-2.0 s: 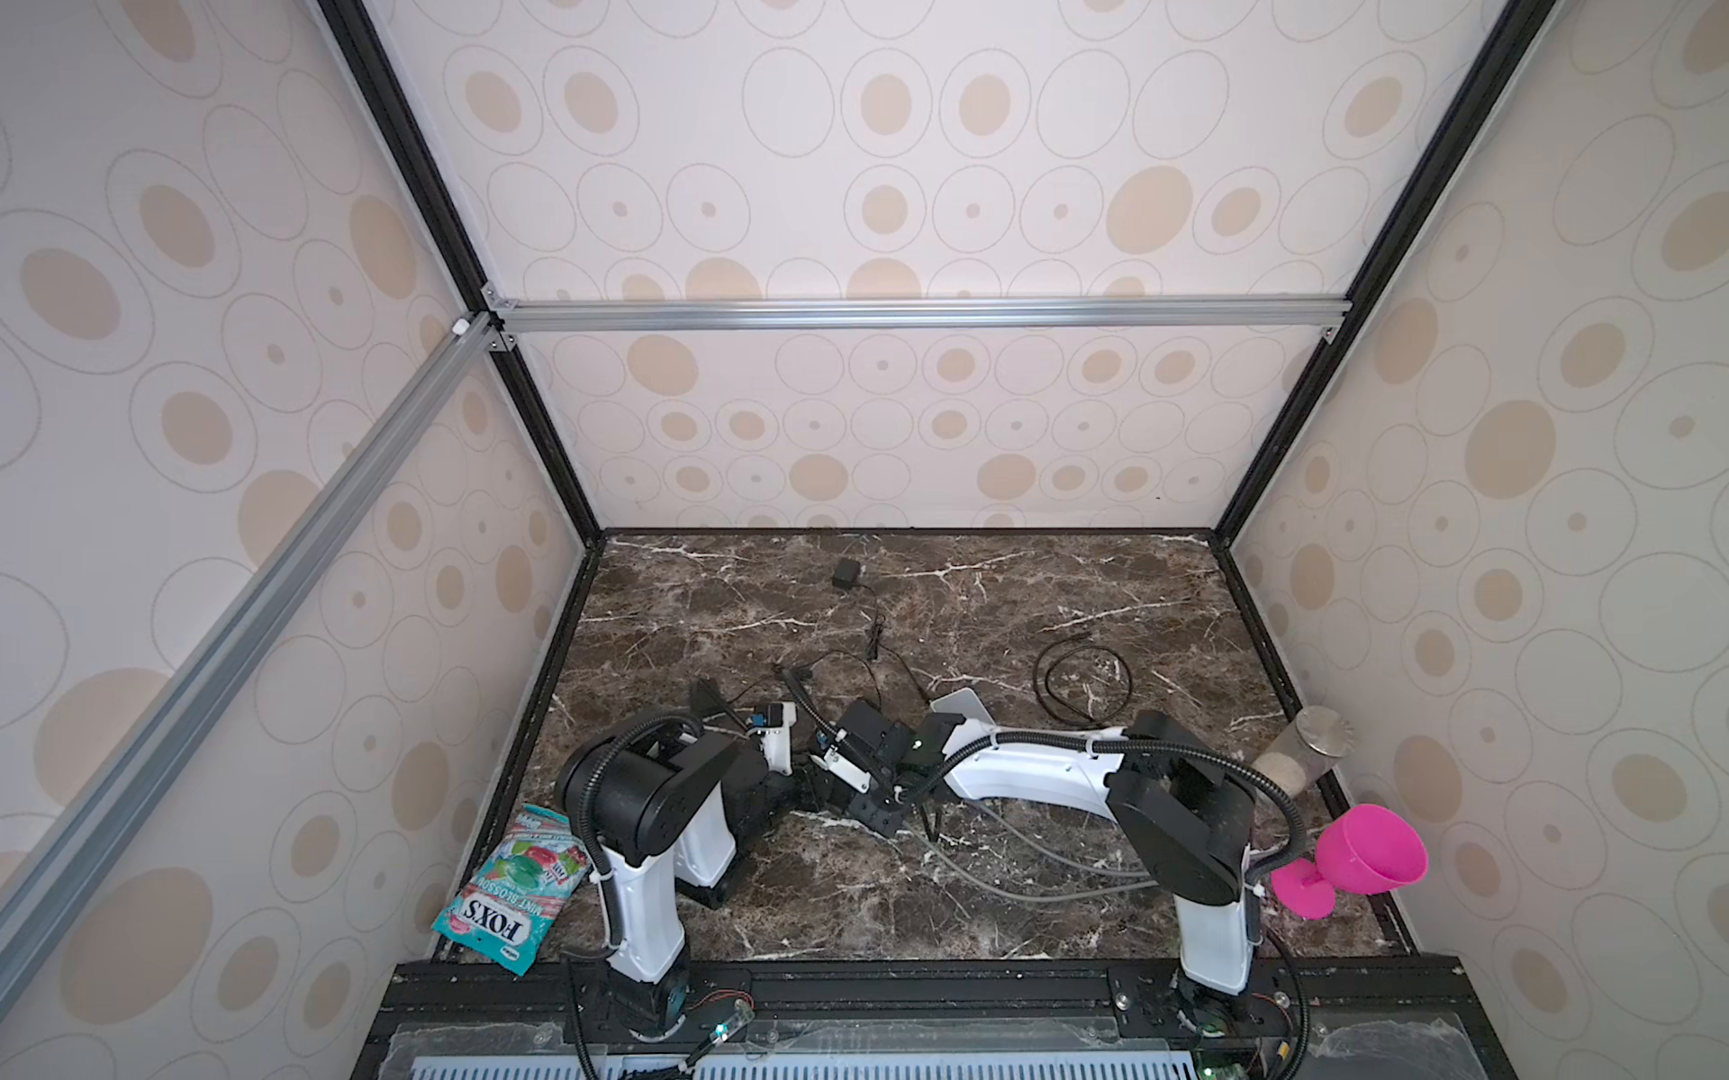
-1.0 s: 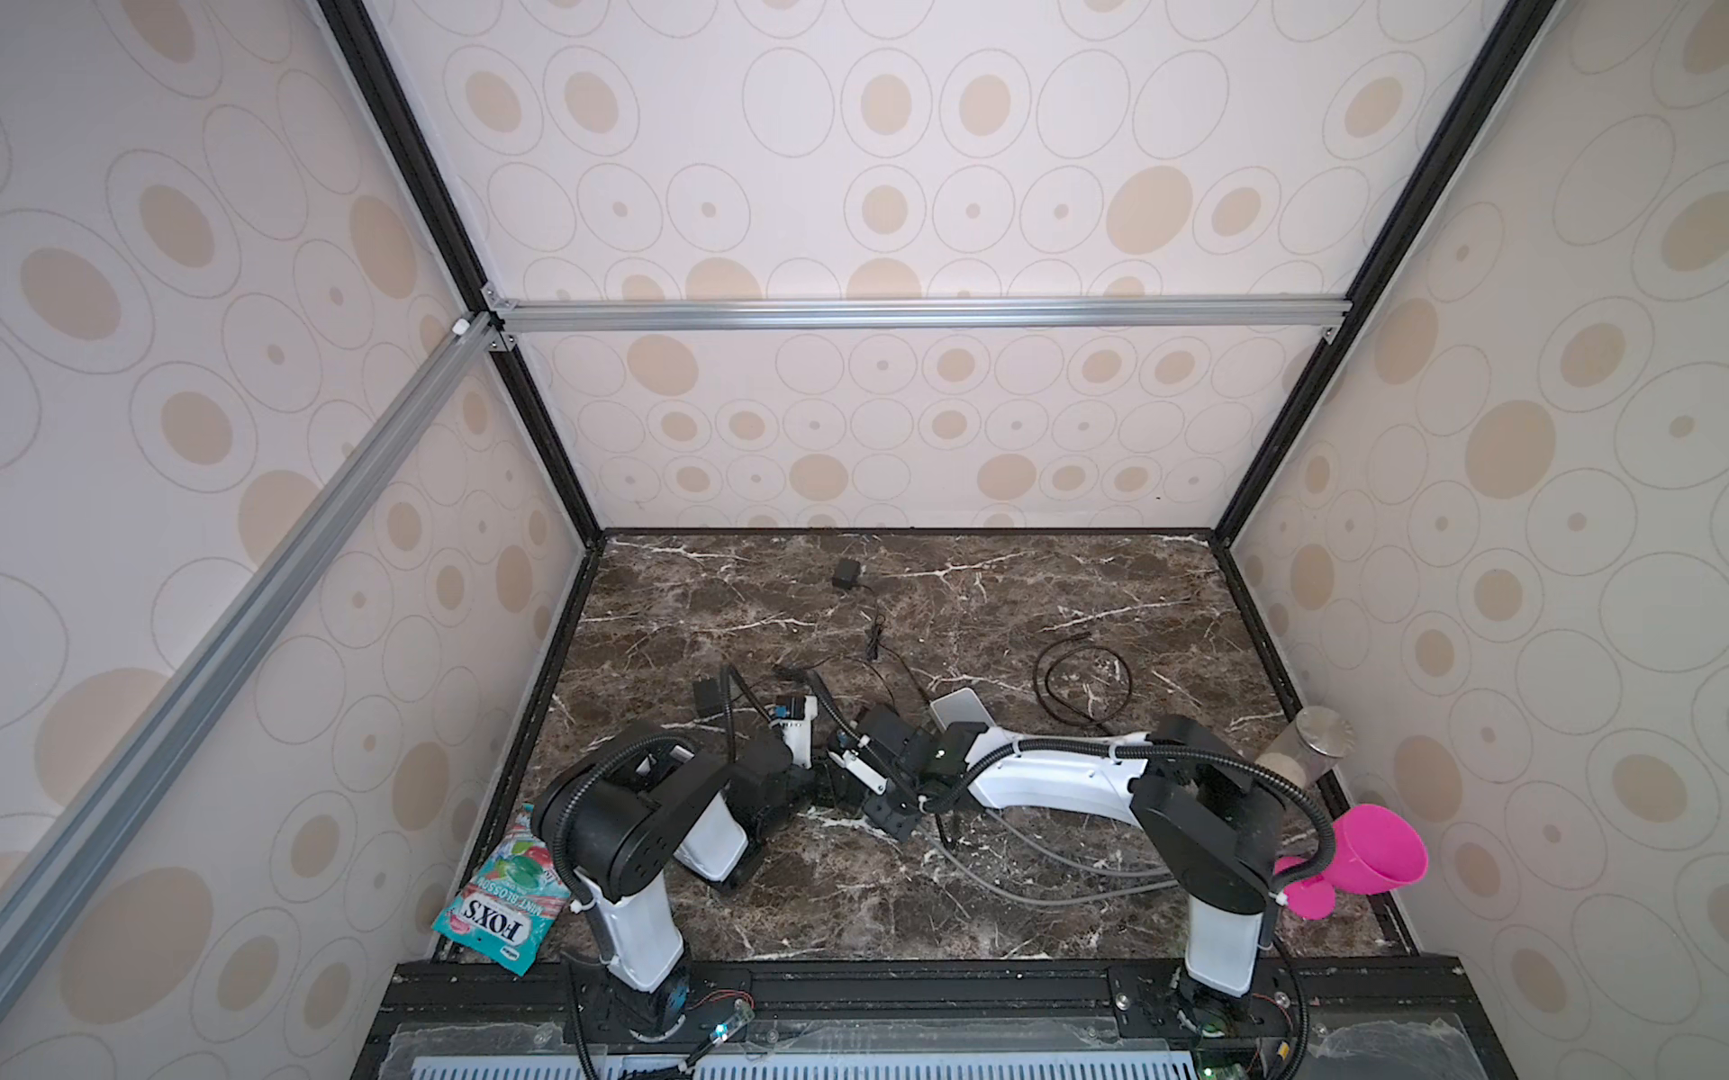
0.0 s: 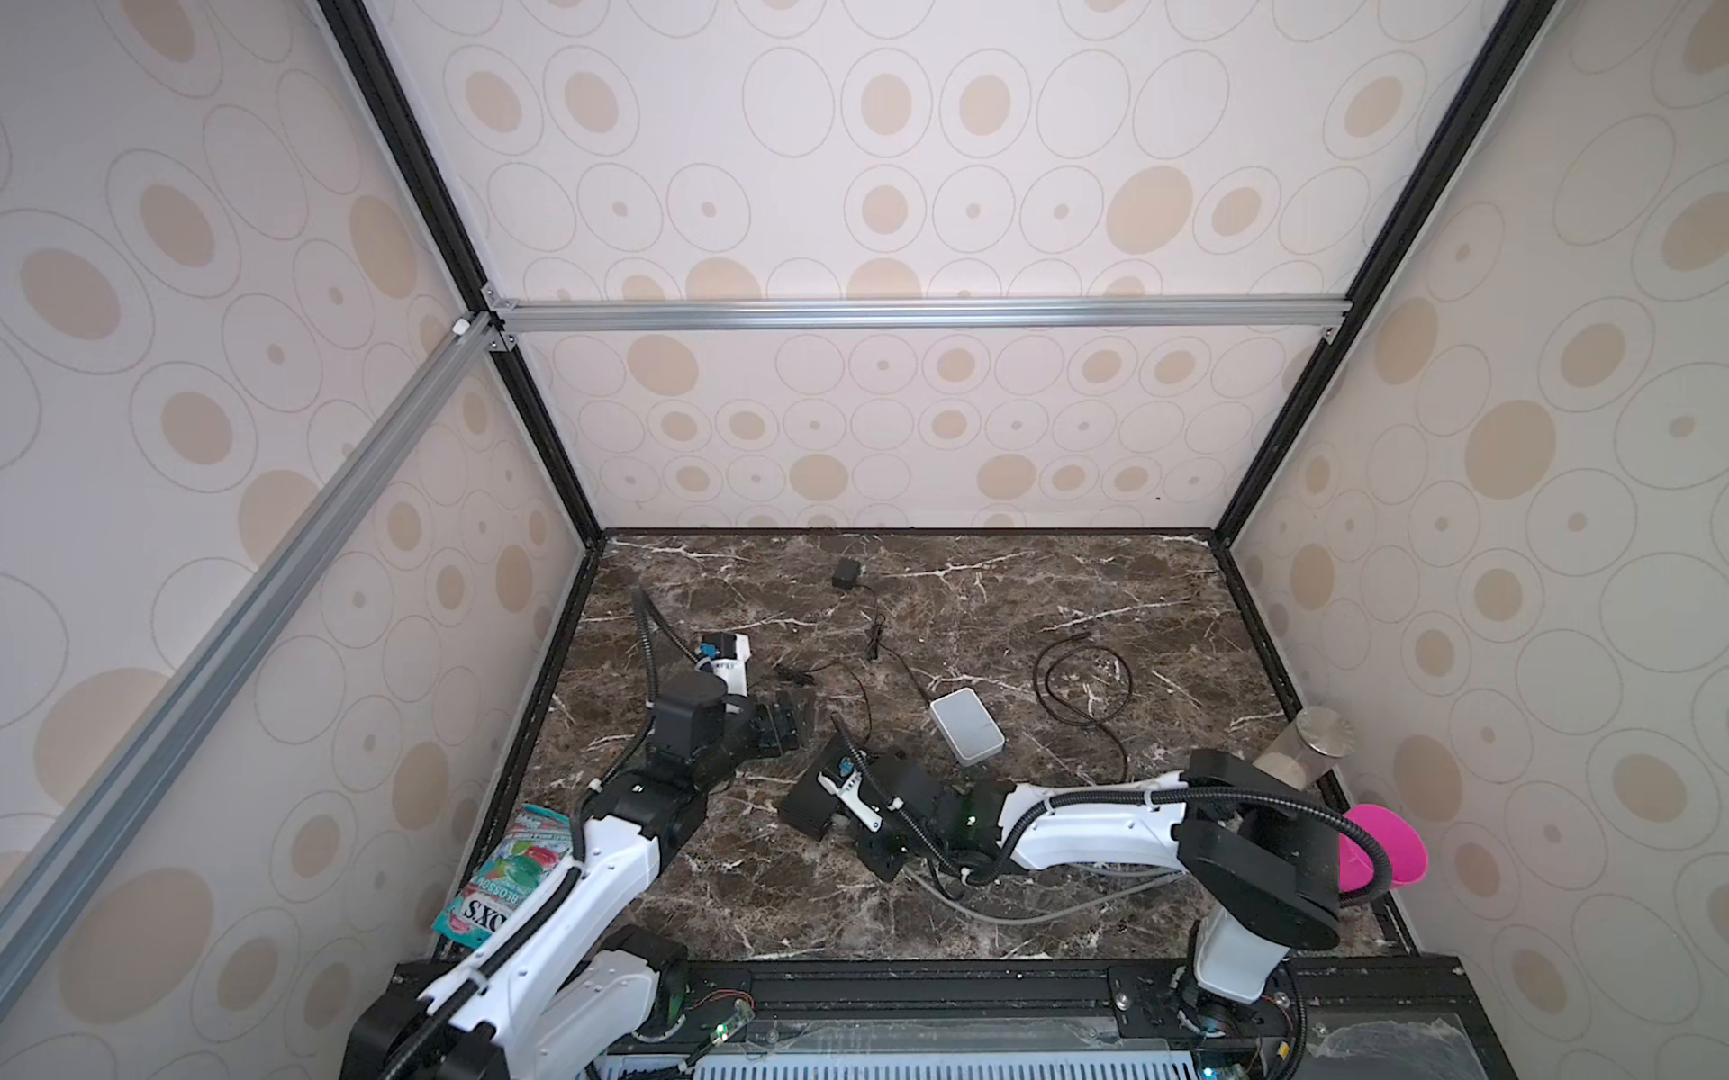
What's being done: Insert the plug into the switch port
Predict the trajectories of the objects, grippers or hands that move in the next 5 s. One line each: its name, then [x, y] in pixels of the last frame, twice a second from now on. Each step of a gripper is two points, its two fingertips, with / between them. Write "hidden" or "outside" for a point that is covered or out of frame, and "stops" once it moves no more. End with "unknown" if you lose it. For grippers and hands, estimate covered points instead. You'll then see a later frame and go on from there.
robot's left gripper: [762, 702]/[812, 696] [749, 712]/[799, 708] [761, 725]/[807, 722] [770, 725]/[815, 724] [772, 724]/[817, 724] [773, 724]/[817, 724] [775, 724]/[818, 725] [775, 725]/[818, 725] [775, 724]/[818, 725] [775, 724]/[818, 725] [779, 741]/[819, 736]
robot's right gripper: [851, 829]/[853, 827] [838, 846]/[852, 829] [912, 802]/[933, 782] [988, 814]/[1004, 805] [971, 815]/[988, 805] [959, 808]/[973, 800] [961, 816]/[973, 808] [964, 822]/[976, 815] [969, 824]/[975, 820] [972, 818]/[974, 816] [939, 791]/[942, 788]

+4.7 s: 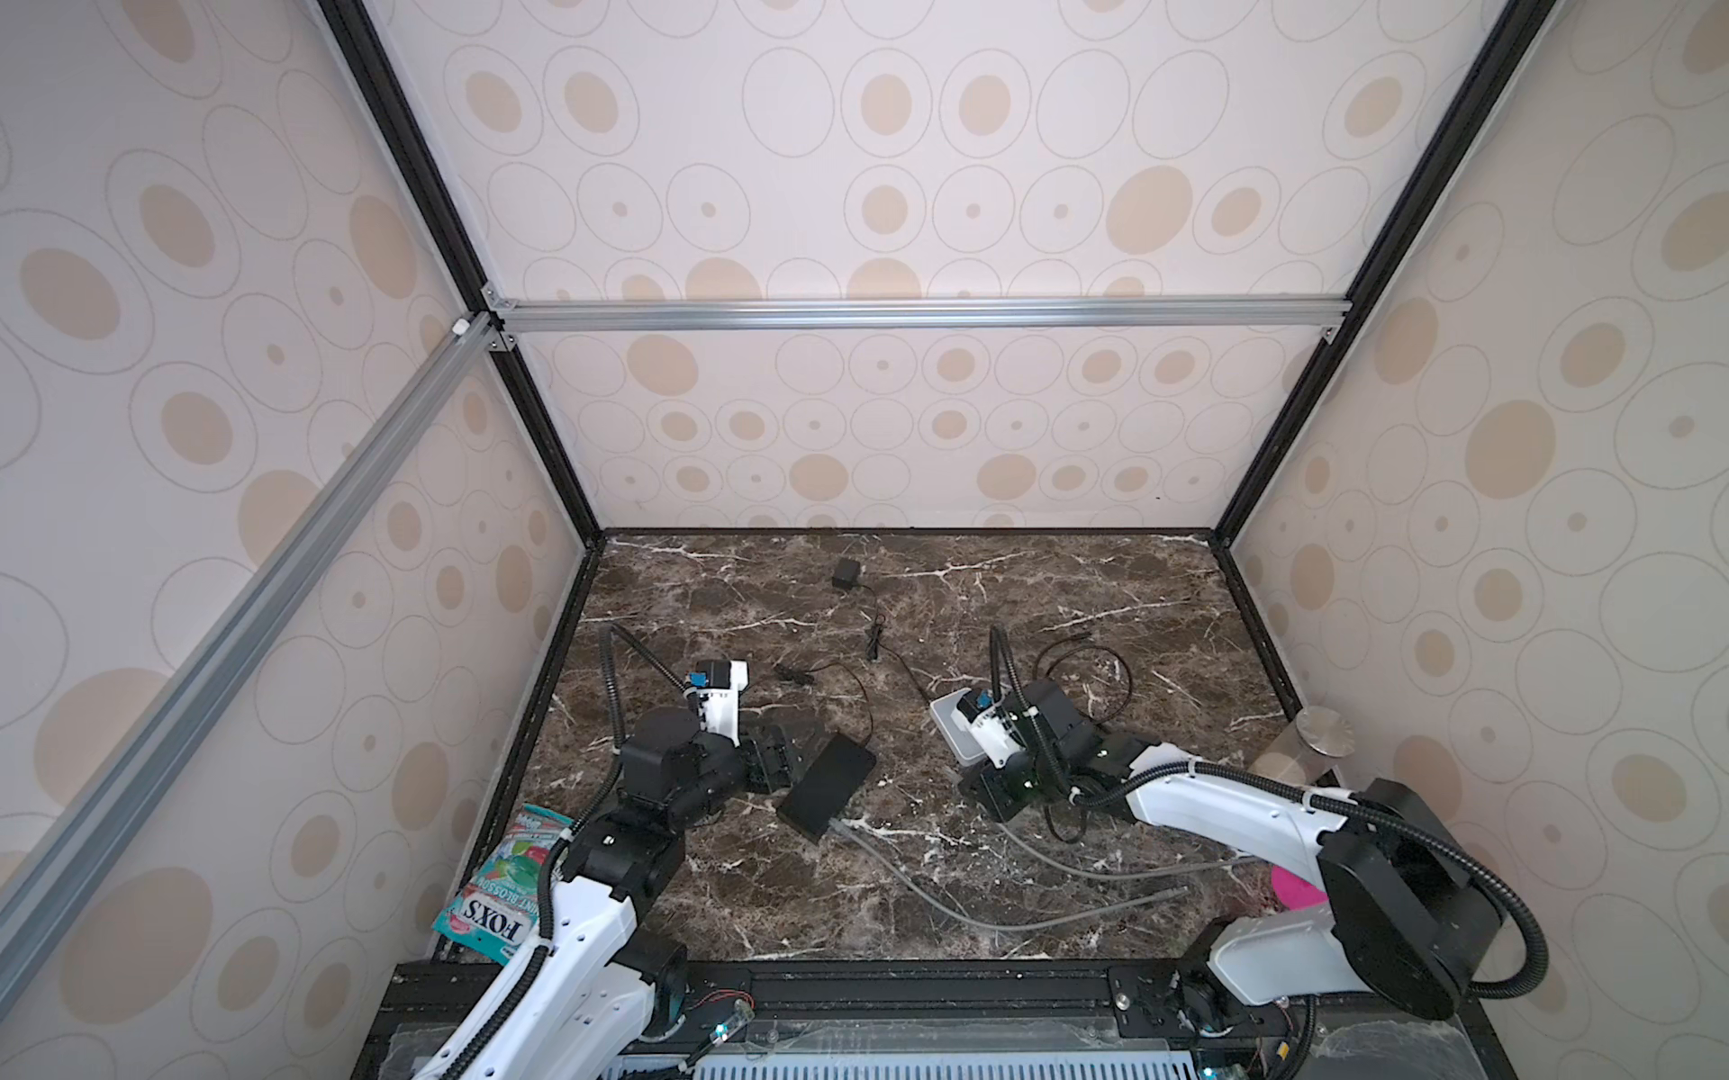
robot's left gripper: [775, 726]/[818, 725] [783, 760]/[820, 751] [779, 758]/[819, 751] [779, 758]/[820, 751] [789, 757]/[827, 752] [795, 754]/[833, 752] [806, 757]/[839, 758] [814, 759]/[838, 760] stops
robot's right gripper: [962, 789]/[965, 787] [920, 791]/[922, 788] [908, 798]/[910, 795] [903, 805]/[905, 802] [910, 815]/[912, 812] [915, 826]/[917, 823] [913, 813]/[915, 811] [888, 801]/[890, 799] stops

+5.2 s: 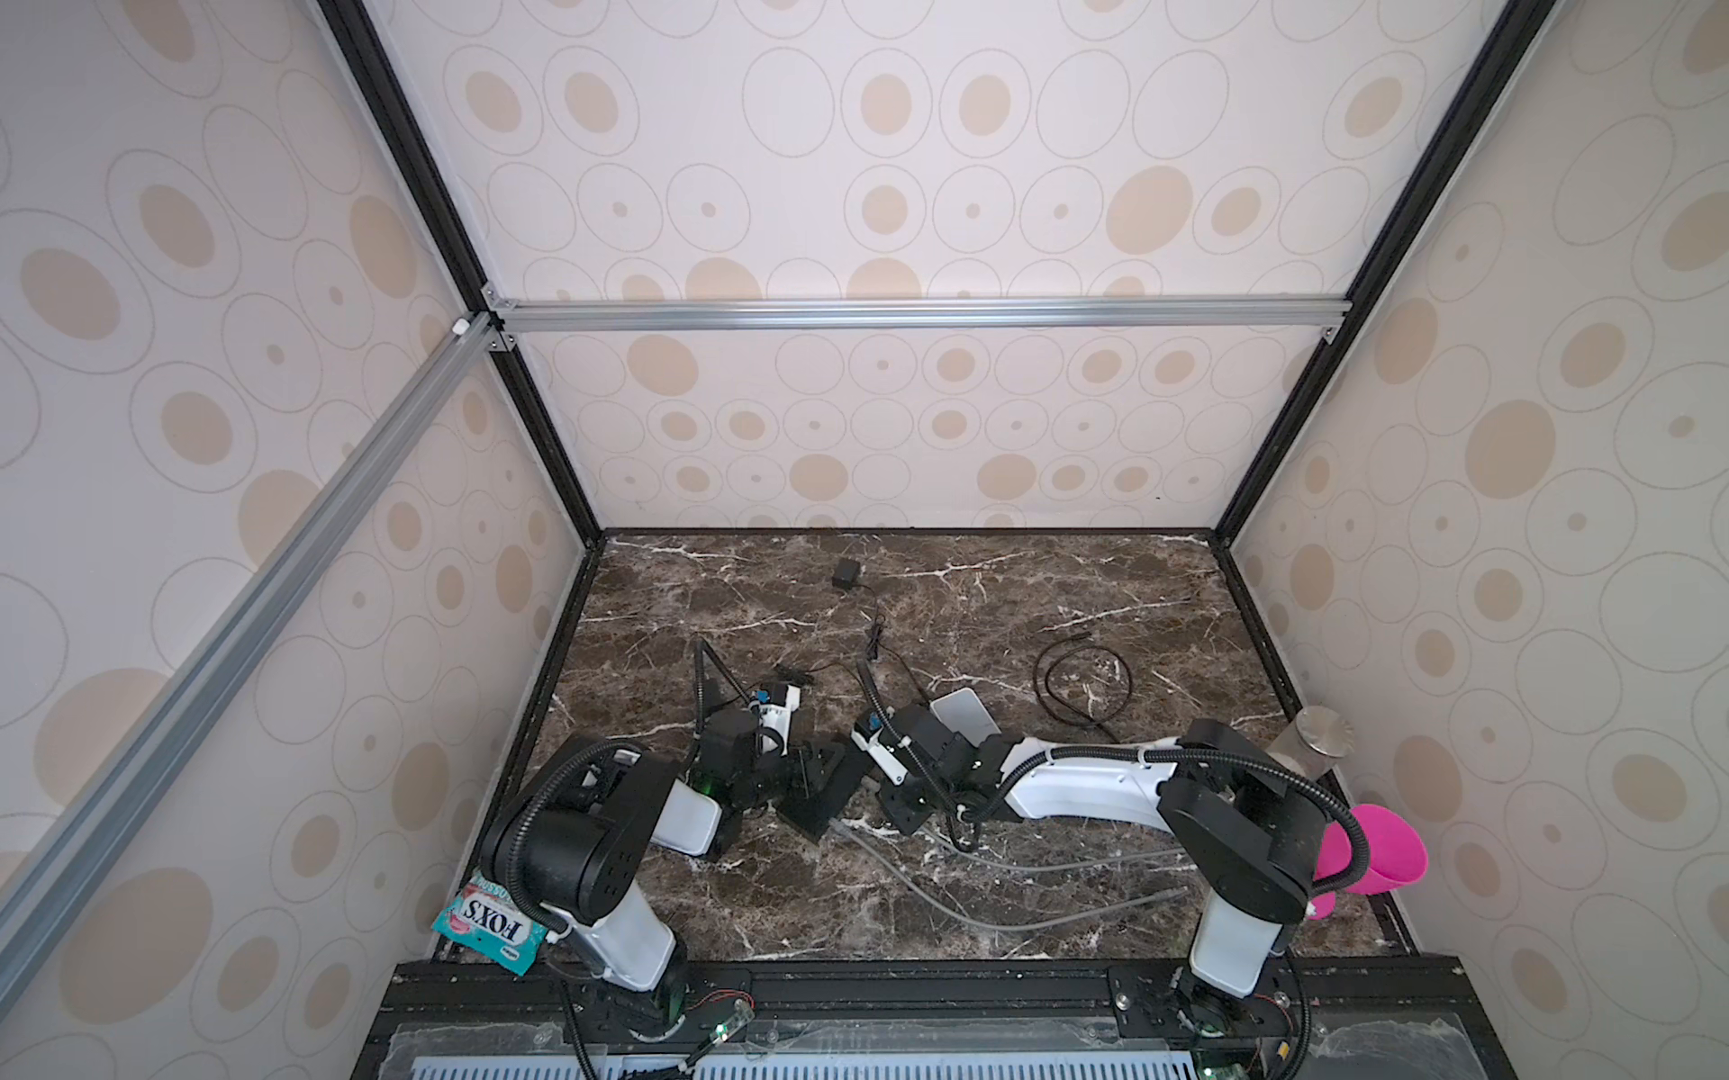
black network switch: [827, 783] [827, 783] [827, 783] [827, 783] [827, 783] [830, 786] [836, 788] [843, 783] [851, 775] [862, 769] [865, 769]
grey ethernet cable: [1032, 880] [1032, 877] [1029, 877] [1029, 877] [1029, 877] [1032, 875] [1034, 877] [1040, 875] [1048, 867] [1056, 853] [1060, 853]
robot's left gripper: [822, 752]/[840, 752] [823, 752]/[841, 752] [823, 751]/[841, 752] [823, 750]/[840, 751] [824, 750]/[842, 750] [830, 753]/[847, 754] [838, 754]/[854, 755] [849, 750]/[864, 752] [855, 743]/[870, 746] stops
robot's right gripper: [882, 797]/[885, 794] [879, 793]/[882, 791] [877, 790]/[879, 788] [874, 792]/[876, 789] [877, 790]/[879, 787] [884, 789]/[885, 786] [889, 788]/[891, 786] [898, 785]/[899, 782] [905, 774]/[906, 771] stops

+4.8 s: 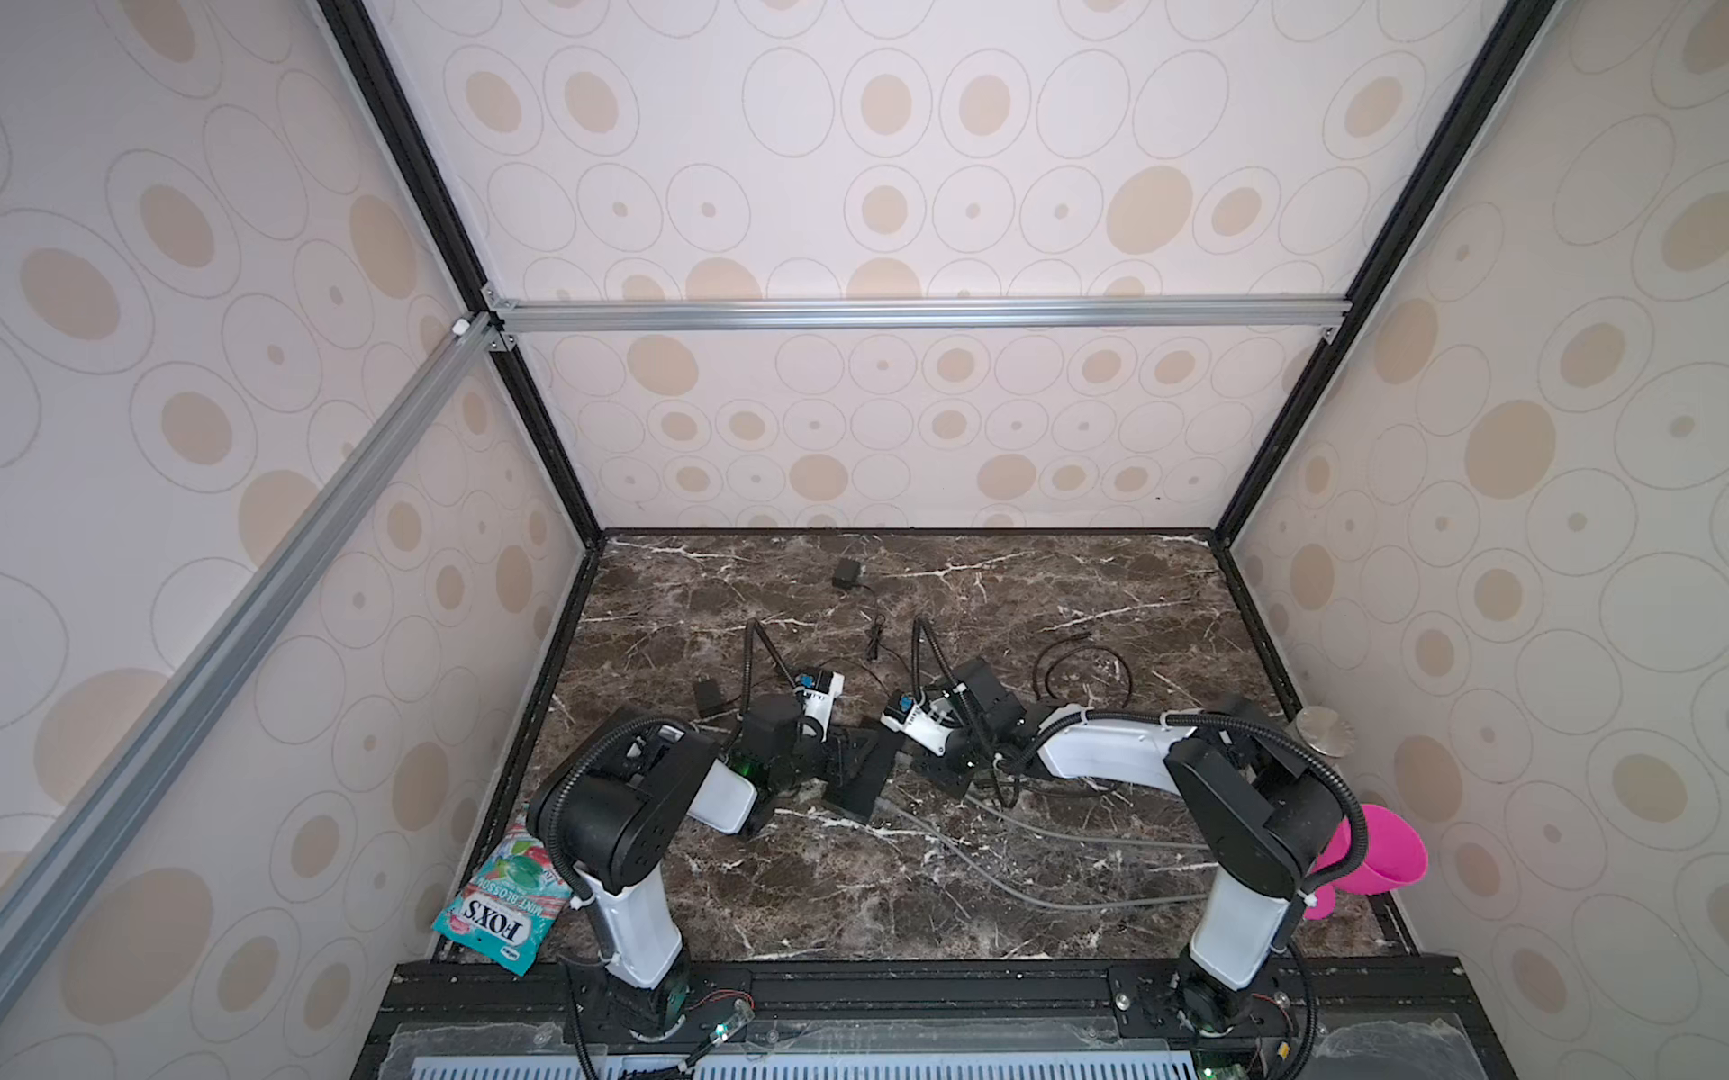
robot's left gripper: [861, 741]/[877, 745] [861, 743]/[889, 752] [852, 747]/[893, 753] [820, 778]/[864, 784] [827, 794]/[878, 810] [841, 797]/[889, 819] [846, 785]/[891, 806] stops

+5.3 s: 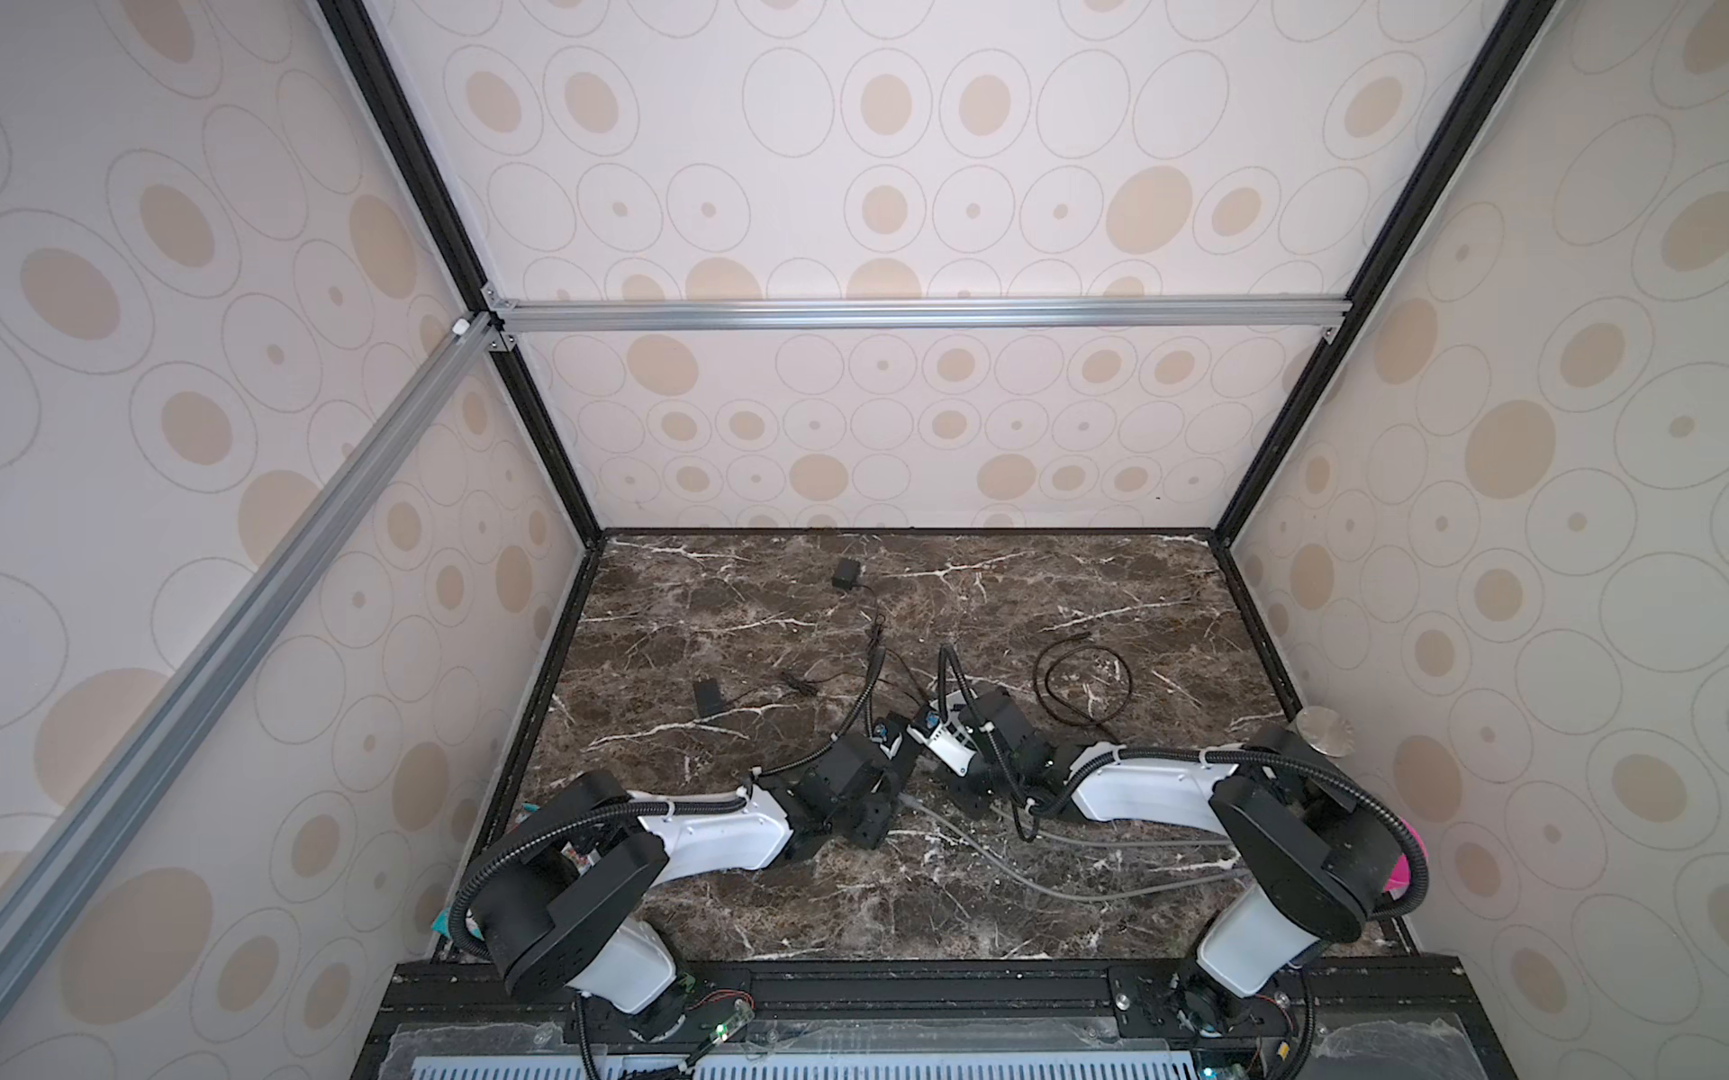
robot's left gripper: [860, 793]/[897, 815] [867, 805]/[904, 827] [870, 820]/[908, 841] [866, 832]/[905, 850] [863, 842]/[905, 858] [873, 851]/[914, 871] [865, 867]/[907, 887] stops
robot's right gripper: [939, 772]/[940, 770] [951, 781]/[953, 779] [958, 785]/[960, 782] [955, 788]/[957, 785] [944, 812]/[945, 810] [961, 808]/[963, 806] [959, 814]/[960, 811] [952, 822]/[954, 819] stops

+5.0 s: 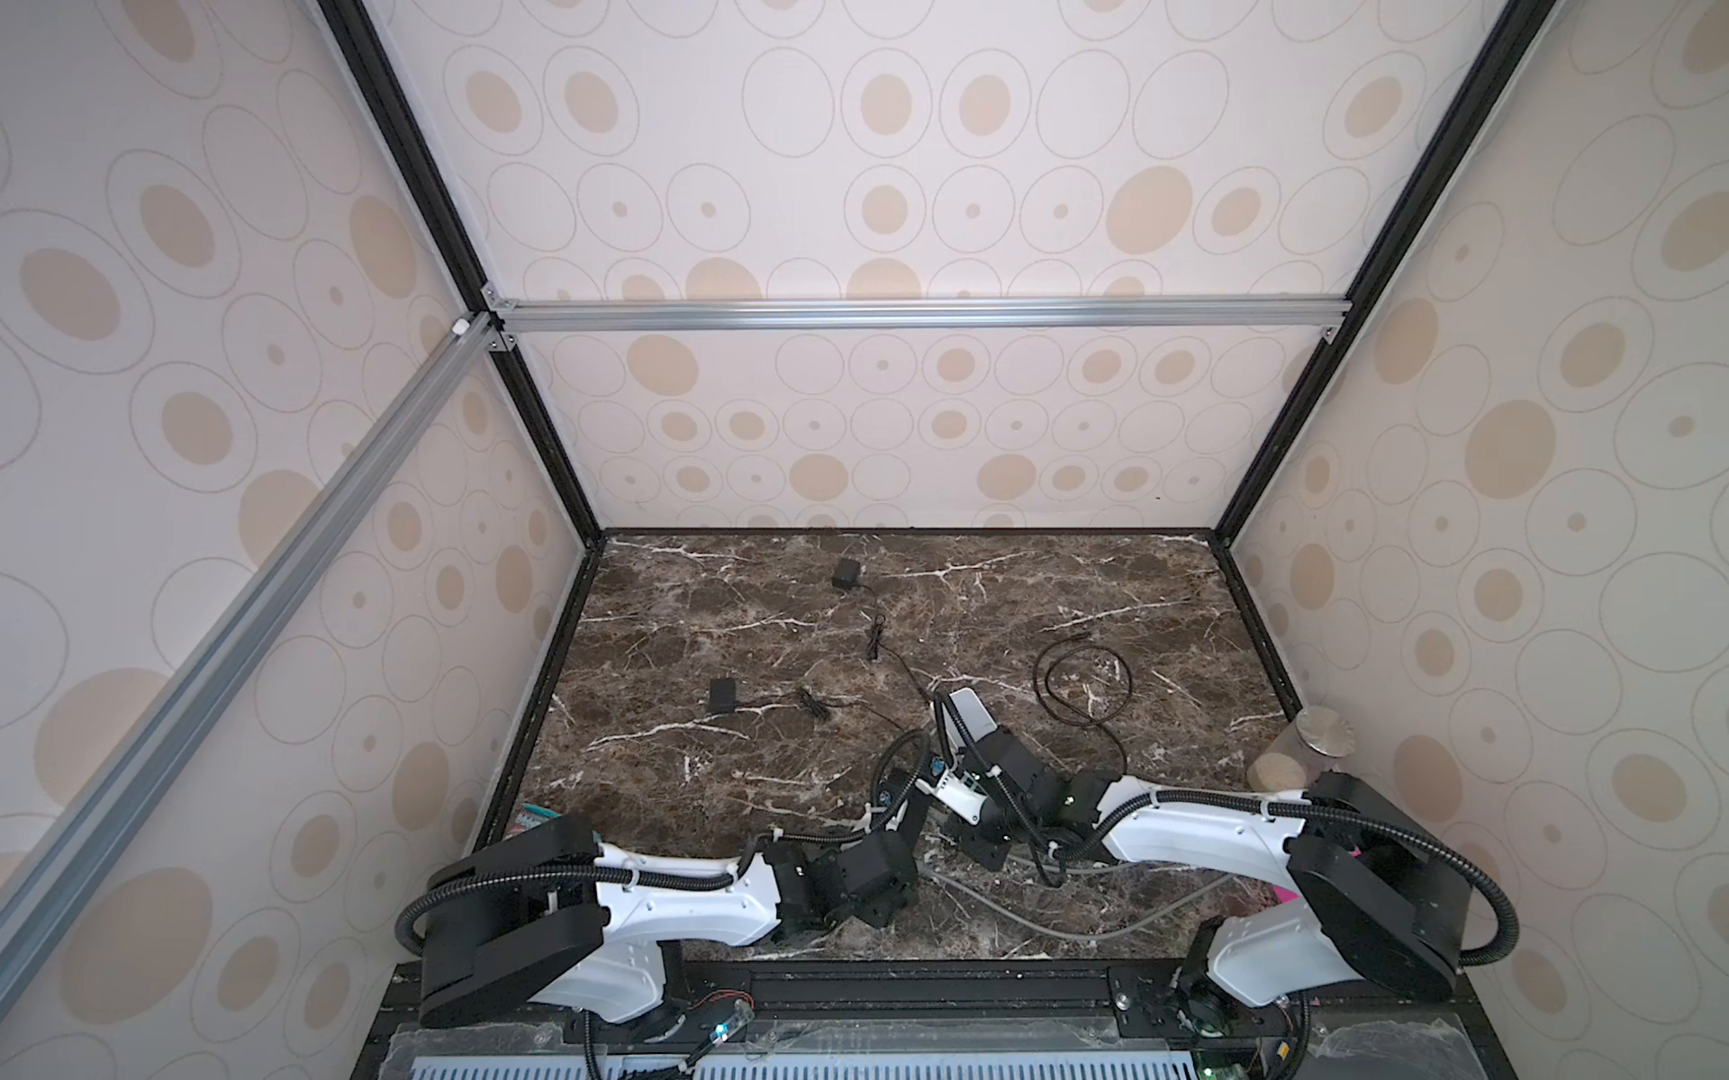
robot's left gripper: [858, 872]/[900, 894] [856, 870]/[898, 891] [855, 868]/[897, 888] [850, 867]/[893, 885] [842, 865]/[887, 880] [843, 864]/[888, 881] [848, 876]/[907, 909] [813, 859]/[881, 880] [843, 809]/[896, 829] [859, 811]/[895, 831] [871, 788]/[904, 807]
robot's right gripper: [948, 826]/[949, 823] [942, 816]/[943, 814] [937, 810]/[938, 808] [926, 799]/[926, 796] [906, 794]/[907, 791] [910, 794]/[911, 791] [921, 794]/[921, 792] stops

